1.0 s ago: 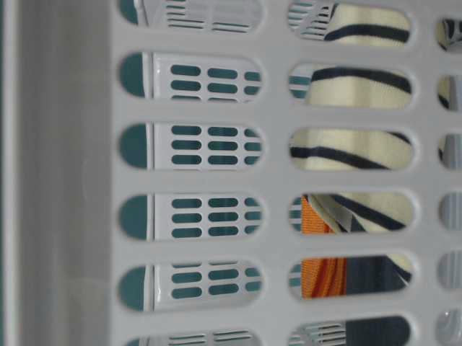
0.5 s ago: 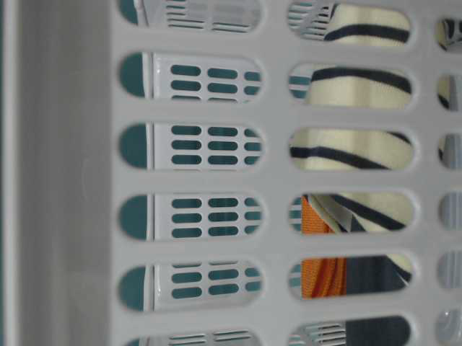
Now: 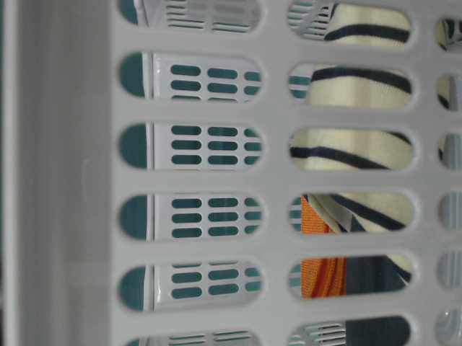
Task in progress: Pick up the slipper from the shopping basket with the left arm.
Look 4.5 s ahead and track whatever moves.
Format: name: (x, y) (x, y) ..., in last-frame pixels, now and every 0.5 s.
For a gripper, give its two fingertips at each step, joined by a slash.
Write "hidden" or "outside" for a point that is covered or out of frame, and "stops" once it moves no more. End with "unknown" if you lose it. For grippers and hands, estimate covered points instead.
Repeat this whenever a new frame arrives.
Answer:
cream slipper with navy stripes: (372, 177) (372, 177) (372, 178) (372, 180) (117, 166) (1, 94) stops
black robot gripper: outside (229, 163)/(208, 164) (306, 140)/(293, 149) (366, 143)/(360, 153) (113, 141)/(110, 151) outside outside outside outside outside

